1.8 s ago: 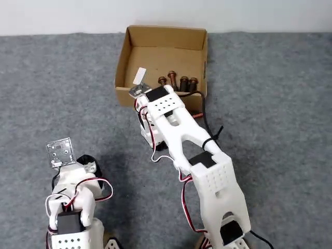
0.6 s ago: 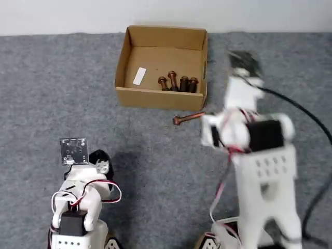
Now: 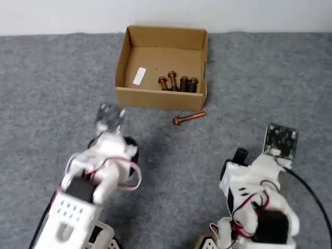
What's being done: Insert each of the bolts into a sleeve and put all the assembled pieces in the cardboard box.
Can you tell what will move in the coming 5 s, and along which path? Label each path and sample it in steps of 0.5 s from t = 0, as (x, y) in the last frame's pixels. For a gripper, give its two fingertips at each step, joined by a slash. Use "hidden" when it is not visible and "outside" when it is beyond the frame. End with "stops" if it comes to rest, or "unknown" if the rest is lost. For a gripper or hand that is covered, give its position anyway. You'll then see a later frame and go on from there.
copper bolt: (189, 118) (189, 118) (189, 118) (189, 117) (189, 115) (189, 113) (158, 121) (126, 128) (111, 133) (120, 141) (120, 141)
left gripper: (125, 142)/(132, 144) (148, 130)/(154, 135) (170, 117)/(175, 127) (180, 113)/(185, 122) (182, 113)/(186, 120) (184, 113)/(187, 118) (155, 122)/(158, 124) (127, 131)/(130, 130) (109, 141)/(117, 133) (108, 154)/(125, 140) (106, 142)/(117, 133)

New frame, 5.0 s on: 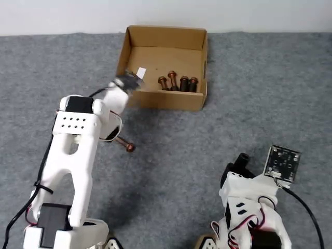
copper bolt: (120, 141) (120, 141) (121, 140) (125, 136) hidden hidden (127, 145) (129, 135) (145, 143) (160, 155) (161, 155)
black sleeve: (241, 162) (241, 162) (241, 162) (241, 162) (241, 162) (225, 164) (209, 165) (190, 173) (180, 176) (173, 177) (173, 177)
left gripper: (106, 142)/(117, 133) (119, 135)/(108, 148) (125, 137)/(120, 144) (128, 136)/(125, 141) (137, 134)/(134, 139) (131, 138)/(132, 141) (124, 141)/(130, 144) (121, 129)/(132, 130) (132, 136)/(146, 135) (149, 146)/(163, 146) (150, 146)/(164, 147)
right gripper: (230, 164)/(245, 169) (230, 164)/(245, 169) (230, 164)/(245, 169) (230, 164)/(245, 169) (230, 164)/(245, 169) (215, 167)/(229, 169) (200, 170)/(214, 170) (182, 179)/(196, 176) (173, 183)/(186, 177) (167, 184)/(179, 177) (167, 184)/(179, 176)

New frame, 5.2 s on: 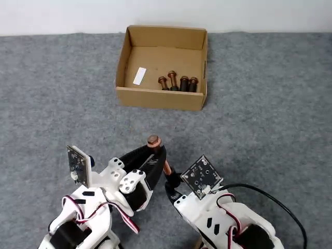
copper bolt: (161, 155) (161, 157) (164, 173) (173, 176) (189, 161) (195, 134) (184, 76) (174, 55) (168, 70) (163, 81) (163, 82)
black sleeve: (173, 177) (171, 177) (168, 179) (173, 177) (189, 162) (195, 135) (184, 78) (173, 57) (165, 72) (158, 84) (157, 85)
left gripper: (150, 146)/(164, 147) (151, 148)/(164, 149) (157, 164)/(170, 168) (153, 162)/(171, 179) (128, 150)/(135, 153) (107, 161)/(112, 163) (107, 168)/(111, 170) (102, 166)/(107, 167) (102, 165)/(106, 167) (100, 165)/(105, 167) (98, 165)/(102, 166)
right gripper: (167, 184)/(179, 176) (165, 183)/(177, 175) (164, 183)/(175, 173) (167, 179)/(179, 170) (181, 162)/(195, 159) (186, 137)/(201, 135) (175, 82)/(190, 80) (167, 61)/(179, 58) (164, 75)/(172, 69) (162, 86)/(167, 76) (173, 76)/(181, 67)

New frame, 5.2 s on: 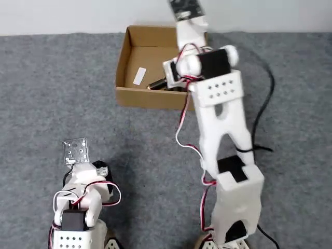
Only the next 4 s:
right gripper: (178, 71)/(189, 63) (211, 78)/(224, 73) (213, 110)/(223, 107) (215, 143)/(223, 141) (216, 169)/(221, 168) (214, 172)/(220, 170) (215, 183)/(220, 182) stops

